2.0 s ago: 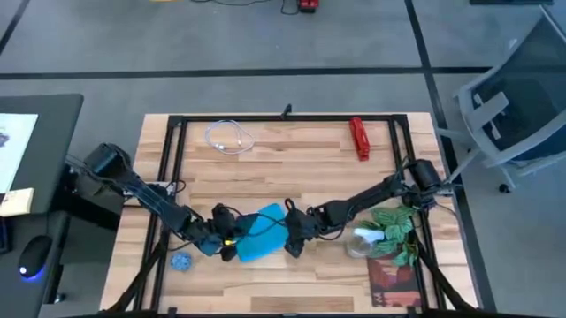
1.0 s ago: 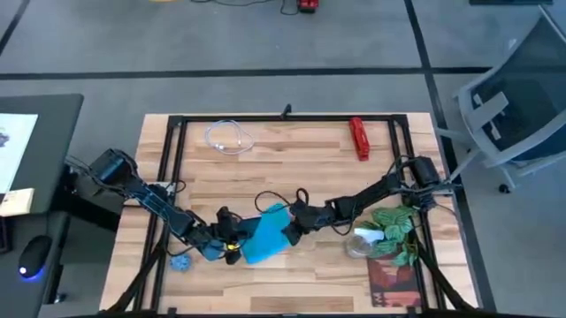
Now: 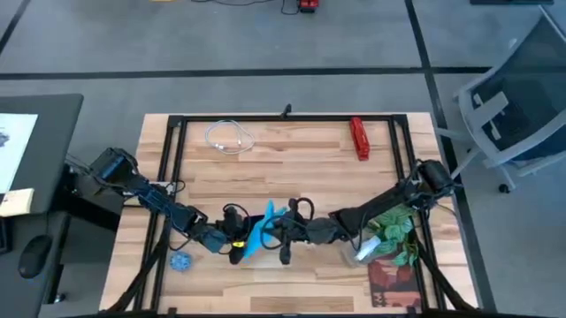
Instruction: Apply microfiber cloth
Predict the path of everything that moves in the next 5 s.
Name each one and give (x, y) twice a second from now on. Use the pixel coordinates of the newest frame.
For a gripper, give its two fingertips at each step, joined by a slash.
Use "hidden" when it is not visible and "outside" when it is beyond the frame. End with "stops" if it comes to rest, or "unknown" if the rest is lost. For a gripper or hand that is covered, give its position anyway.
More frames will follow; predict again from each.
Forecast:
blue microfiber cloth: (264, 229) (264, 237) (263, 239) (261, 240) (262, 243) (265, 245) (259, 242) (258, 245) (263, 244) (269, 242) (271, 240)
right gripper: (262, 231)/(262, 229) (263, 238)/(263, 236) (259, 237)/(260, 235) (257, 237)/(258, 235) (258, 240)/(259, 237) (260, 243)/(261, 241) (255, 239)/(256, 236) (256, 243)/(257, 240) (261, 243)/(262, 240) (268, 241)/(269, 238) (270, 240)/(271, 238)

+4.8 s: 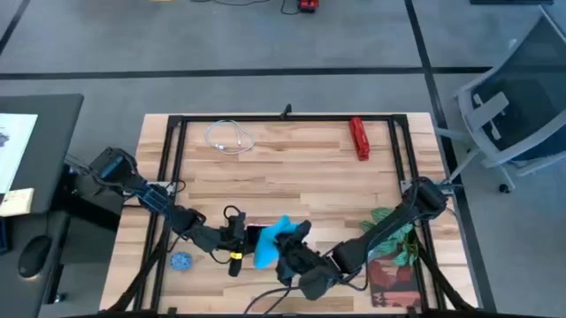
blue microfiber cloth: (272, 240) (268, 240) (264, 239) (263, 237) (262, 234) (261, 232) (264, 237) (268, 246) (262, 245) stops
right gripper: (272, 240)/(272, 238) (267, 241)/(268, 238) (263, 241)/(264, 238) (260, 237)/(261, 235) (257, 233)/(258, 230) (254, 229)/(255, 226) (259, 235)/(260, 232) (267, 247)/(267, 244) (260, 243)/(261, 241) stops

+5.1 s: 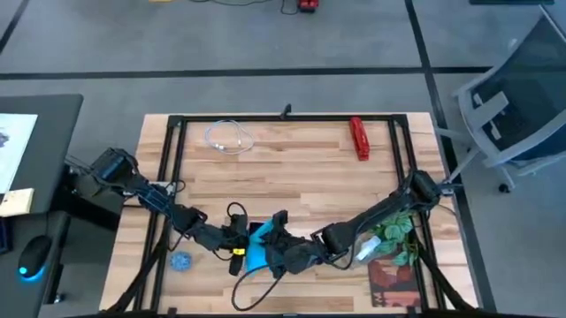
blue microfiber cloth: (260, 245) (262, 243) (273, 249) (264, 251) (261, 245) (261, 247) (262, 250) (267, 249) (279, 246) (275, 244) (267, 241)
left gripper: (257, 233)/(257, 238) (258, 235)/(258, 240) (259, 238)/(258, 242) (256, 236)/(256, 240) (261, 238)/(261, 242) (260, 240)/(260, 244) (260, 242)/(260, 247) (261, 243)/(261, 247) (263, 244)/(264, 250) (264, 241)/(264, 246) (264, 237)/(264, 242)
right gripper: (258, 241)/(259, 238) (261, 238)/(262, 236) (270, 248)/(271, 245) (263, 252)/(264, 249) (256, 242)/(256, 239) (255, 245)/(256, 243) (255, 248)/(256, 246) (260, 248)/(261, 245) (273, 246)/(273, 243) (268, 241)/(269, 238) (258, 235)/(259, 232)

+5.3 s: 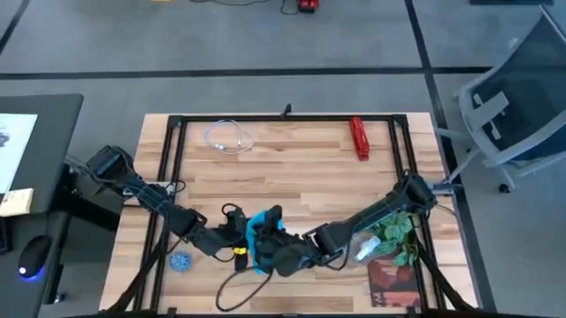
blue microfiber cloth: (262, 239) (269, 249) (276, 249) (270, 246) stops
black device with pink edge: (260, 233) (259, 233) (253, 230) (251, 230) (250, 232) (250, 232) (253, 232) (257, 232) (261, 233) (261, 231) (250, 221)
left gripper: (264, 235)/(264, 239) (264, 236)/(265, 241) (260, 232)/(261, 237) (258, 233)/(259, 237) (258, 236)/(258, 241) (258, 236)/(258, 240) (259, 233)/(258, 239) (258, 230)/(257, 239) (257, 228)/(255, 239) (255, 228)/(254, 235) (247, 219)/(247, 224)
right gripper: (253, 231)/(254, 229) (270, 245)/(271, 242) (275, 249)/(276, 246) (270, 250)/(272, 235) (261, 245)/(261, 223) (257, 240)/(257, 223) (258, 238)/(259, 227) (260, 237)/(261, 229) (262, 236)/(262, 231) (264, 235)/(264, 227) (265, 243)/(265, 228)

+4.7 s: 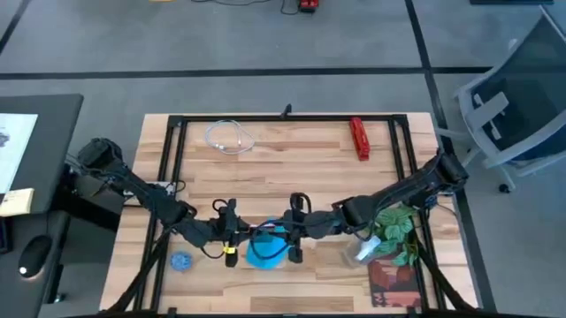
blue microfiber cloth: (267, 245) (267, 245) (268, 244) (265, 238) (255, 223) (254, 229) (260, 232) (261, 228) (259, 221) (258, 213) (262, 208)
black device with pink edge: (261, 230) (242, 216) (240, 216) (240, 217) (243, 216) (246, 215) (250, 218) (251, 220) stops
left gripper: (254, 228)/(254, 233) (243, 213)/(242, 217) (241, 214)/(241, 218) (242, 214)/(241, 218) (243, 214)/(243, 218) (245, 213)/(245, 218) (249, 216)/(249, 221) (251, 218)/(251, 222) stops
right gripper: (264, 235)/(264, 224) (265, 248)/(266, 231) (263, 247)/(262, 231) (262, 237)/(262, 234) (258, 231)/(260, 228) (254, 235)/(256, 232) (260, 234)/(261, 232) (260, 230)/(262, 228) (257, 225)/(259, 222) (254, 219)/(256, 217) (259, 215)/(261, 213)

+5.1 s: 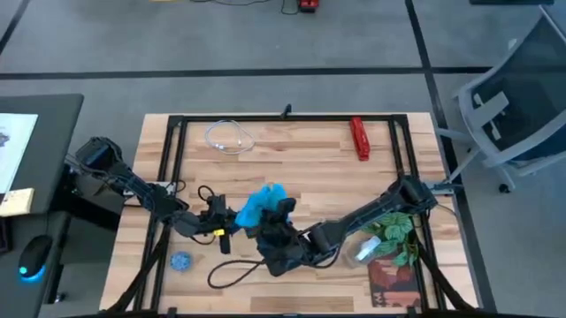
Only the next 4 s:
blue microfiber cloth: (263, 208) (278, 200) (271, 223) (264, 246) stops
black device with pink edge: (251, 223) (250, 228) (248, 233) (246, 238) (246, 241) (245, 245) (245, 247) (244, 248) (246, 243)
left gripper: (252, 221)/(252, 225) (251, 224)/(250, 229) (249, 229)/(248, 233) (246, 233)/(245, 238) (246, 237)/(245, 241) (247, 240)/(246, 245) (248, 243)/(246, 247) (248, 242)/(245, 249) (248, 229)/(242, 240)
right gripper: (260, 214)/(263, 212) (274, 206)/(278, 205) (268, 225)/(272, 217) (262, 245)/(265, 230) (258, 246)/(261, 232) (255, 247)/(257, 234) (251, 248)/(252, 237) (247, 248)/(248, 243) (248, 245)/(250, 240)

